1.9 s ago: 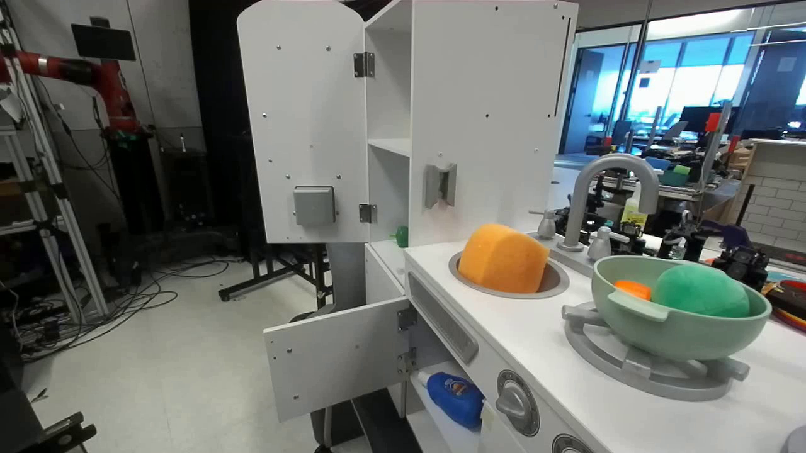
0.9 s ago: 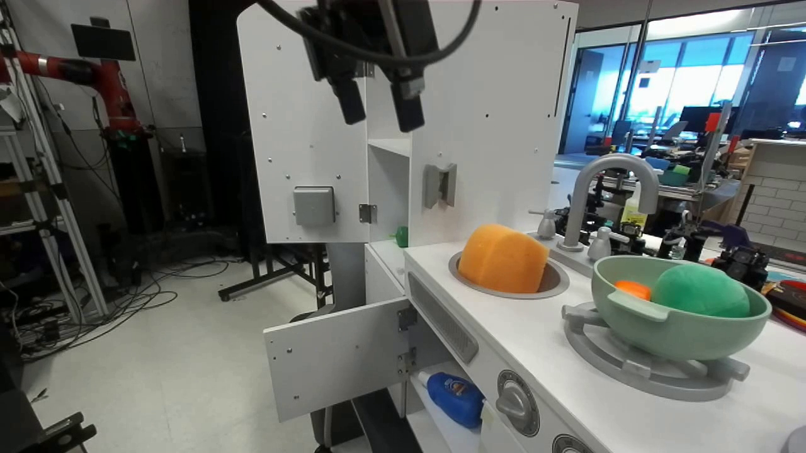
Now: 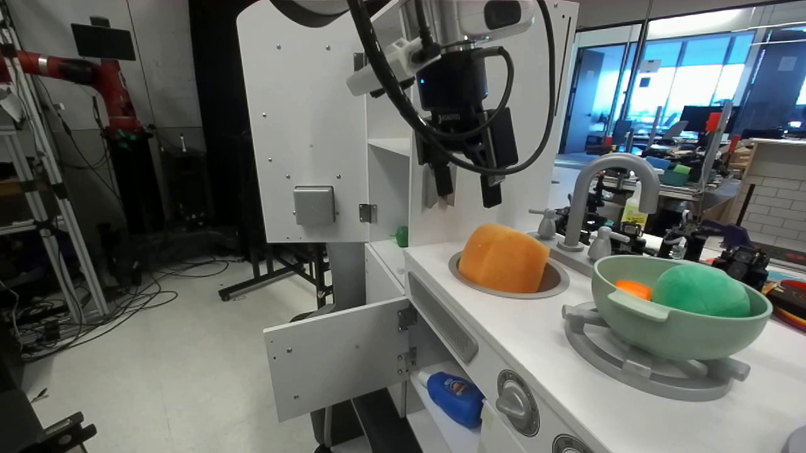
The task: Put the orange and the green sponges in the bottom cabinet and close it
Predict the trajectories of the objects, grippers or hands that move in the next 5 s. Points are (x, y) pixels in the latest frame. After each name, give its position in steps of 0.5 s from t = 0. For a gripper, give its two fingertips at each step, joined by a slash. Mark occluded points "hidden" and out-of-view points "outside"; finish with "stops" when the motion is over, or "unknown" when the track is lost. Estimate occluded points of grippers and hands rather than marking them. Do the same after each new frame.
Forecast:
orange sponge: (504, 262) (504, 262) (504, 262) (505, 262) (506, 263) (504, 236) (461, 197) (342, 227) (273, 304) (300, 351) (339, 389)
gripper: (493, 206)/(449, 197) (520, 220)/(472, 210) (520, 247)/(475, 234) (519, 257)/(480, 245) (509, 258)/(493, 253) (506, 227)/(501, 226) (477, 173)/(470, 173) (346, 203)/(337, 203) (270, 282)/(264, 281) (284, 353)/(280, 351) (334, 373)/(331, 371)

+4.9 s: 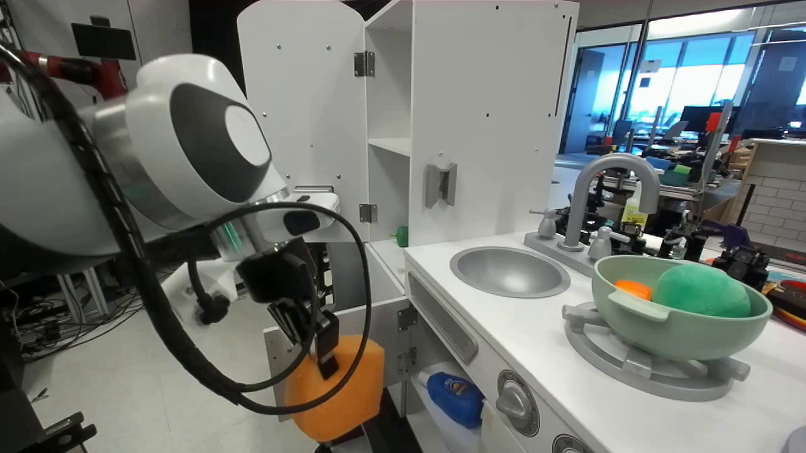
orange sponge: (335, 388) (367, 399) (400, 399) (428, 398) (446, 397) stops
gripper: (330, 371)/(326, 369) (358, 387)/(355, 385) (397, 383)/(394, 380) (418, 392)/(415, 390) (437, 387)/(434, 384) (452, 383)/(444, 375) (455, 386)/(433, 362) (449, 370)/(423, 342) (412, 353)/(382, 327) (402, 326)/(361, 301) (448, 214)/(399, 196)

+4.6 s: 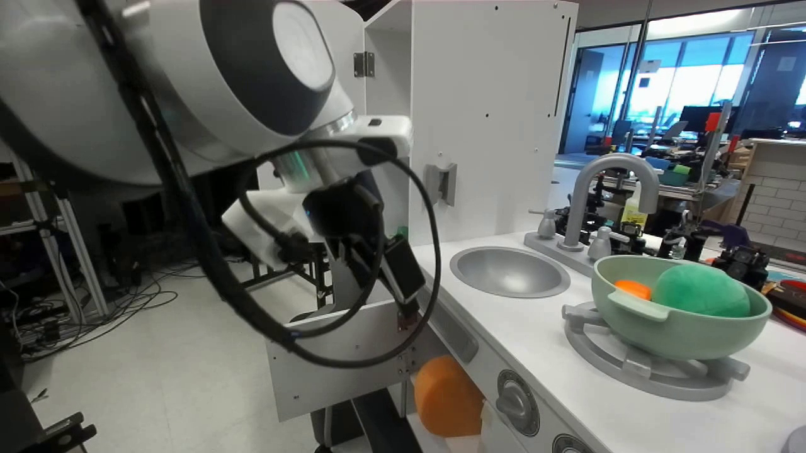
gripper: (410, 311)/(368, 285) (462, 184)/(411, 171) (573, 102)/(502, 108) (619, 174)/(549, 167) (701, 197)/(610, 187) (735, 261)/(635, 233) (714, 293)/(636, 253) (733, 286)/(654, 245) (738, 297)/(658, 254) (730, 313)/(653, 268) (726, 316)/(654, 273)

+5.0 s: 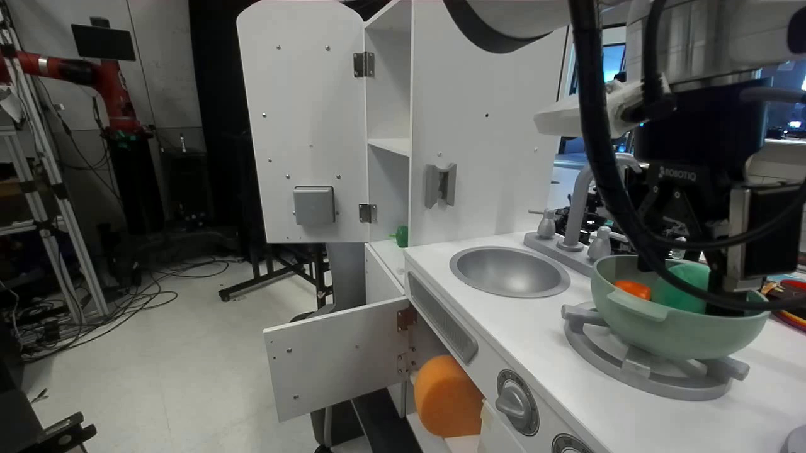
green sponge: (696, 298) (685, 285) (674, 262) (659, 191) (517, 154) (393, 202) (357, 265) (341, 329) (351, 375) (373, 386) (385, 386)
orange and white toy: (633, 297) (625, 292) (618, 288) stops
gripper: (726, 316)/(654, 273) (700, 309)/(669, 290) (676, 270)/(660, 262) (672, 202)/(655, 198) (521, 150)/(506, 150) (395, 199)/(380, 199) (329, 284)/(313, 283) (332, 329)/(320, 328) (350, 380)/(341, 375) (377, 387)/(370, 382) (384, 386)/(378, 381)

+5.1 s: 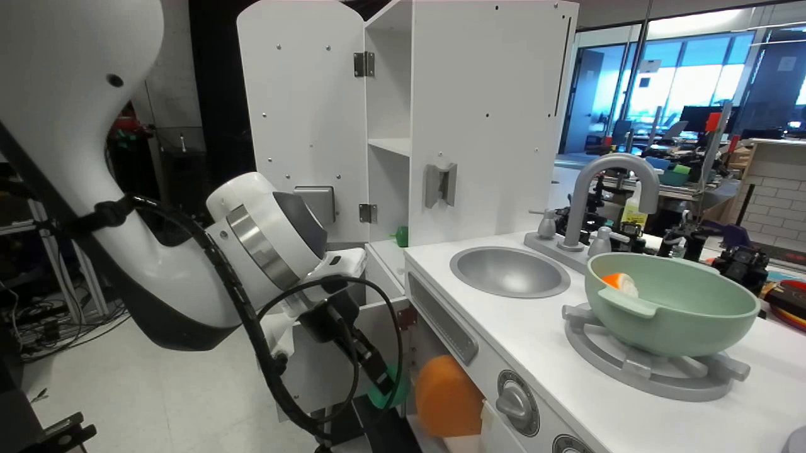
orange sponge: (452, 396) (462, 398) (471, 400) (482, 401) (489, 401) hidden hidden hidden hidden hidden hidden
green sponge: (388, 386) (409, 385) (427, 388) (440, 397) (452, 404) (466, 418) (480, 425) (485, 425) hidden hidden (492, 424)
gripper: (388, 386)/(382, 381) (408, 384)/(402, 379) (426, 387)/(420, 382) (437, 399)/(432, 393) (449, 403)/(444, 397) (463, 418)/(457, 412) (479, 420)/(474, 413) (485, 420)/(471, 403) (482, 421)/(460, 394) (458, 408)/(435, 385) (444, 370)/(414, 355)

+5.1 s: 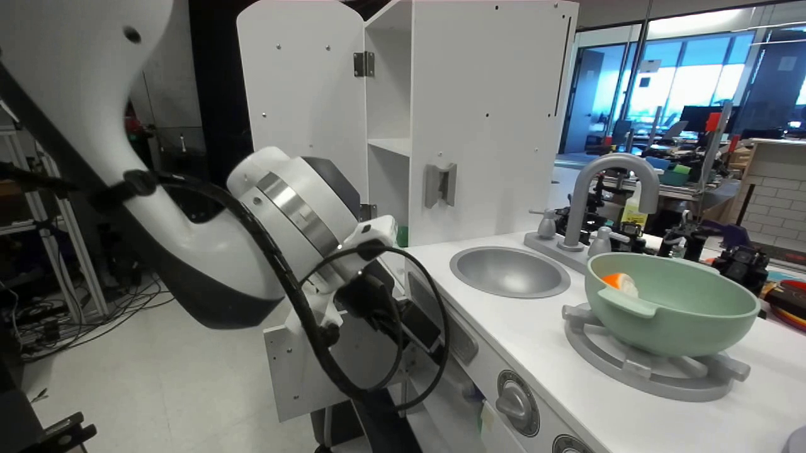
small white cabinet door: (340, 357) (340, 357) (340, 357) (340, 357) (340, 357) (341, 368) (382, 392) (404, 399) (419, 399) (432, 398) (443, 398)
gripper: (440, 357)/(407, 345) (398, 297)/(357, 294) (317, 250)/(282, 251) (313, 281)/(277, 281) (323, 318)/(286, 315) (337, 328)/(299, 326) (378, 345)/(337, 344) (395, 368)/(352, 367) (404, 401)/(362, 396) (446, 408)/(408, 388) (484, 431)/(445, 395)

